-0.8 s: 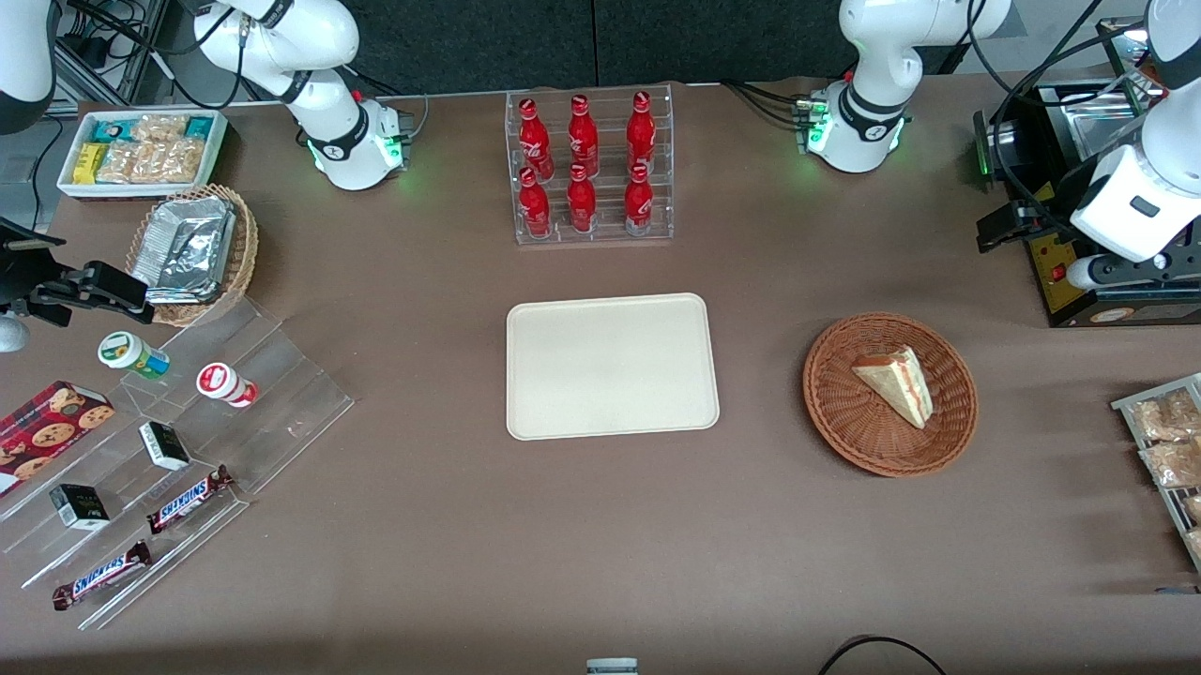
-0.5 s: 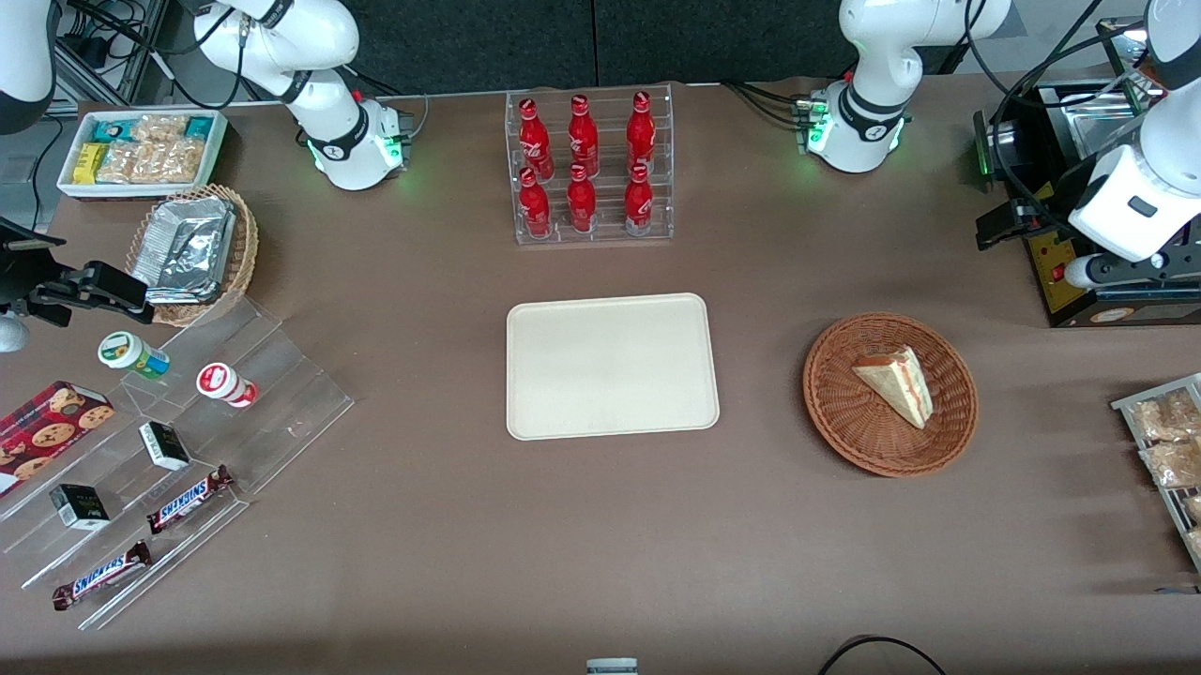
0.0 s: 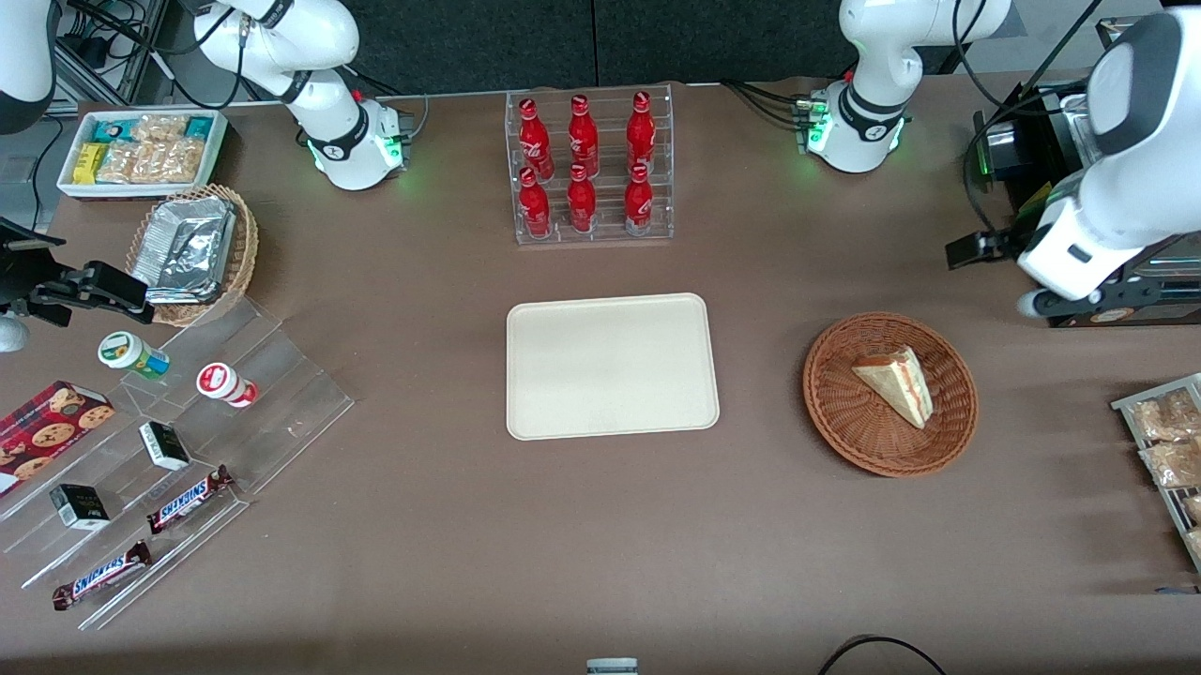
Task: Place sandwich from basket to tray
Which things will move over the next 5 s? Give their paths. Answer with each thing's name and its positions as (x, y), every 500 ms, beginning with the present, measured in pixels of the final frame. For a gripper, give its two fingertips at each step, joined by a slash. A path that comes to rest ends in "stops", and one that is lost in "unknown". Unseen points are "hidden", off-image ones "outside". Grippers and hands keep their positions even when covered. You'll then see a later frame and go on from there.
triangular sandwich: (897, 383) (897, 383) (897, 383) (897, 383) (898, 381) (899, 379) (902, 377) (864, 369) (771, 360) (691, 361) (647, 359)
gripper: (954, 262)/(1021, 253) (925, 312)/(981, 291) (908, 352)/(951, 323) (900, 376)/(937, 343) (890, 388)/(922, 354) (890, 378)/(907, 358) (898, 366)/(906, 356) (881, 359)/(889, 354) (774, 331)/(784, 329) (676, 336)/(685, 335) (641, 334)/(650, 333)

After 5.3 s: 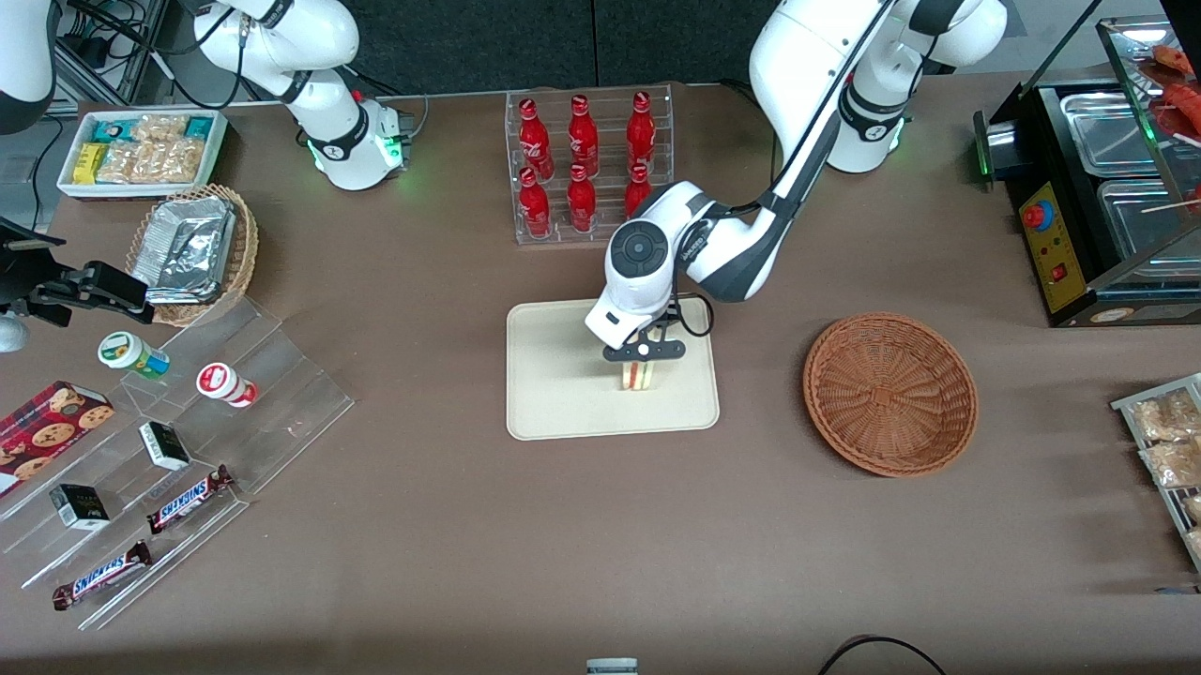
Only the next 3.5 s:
gripper: (637, 331)/(645, 330) (643, 337)/(651, 336) (626, 341)/(663, 337) (616, 344)/(666, 338) (662, 334)/(719, 337) (729, 338)/(791, 340) (794, 347)/(860, 342) (883, 295)/(953, 283)

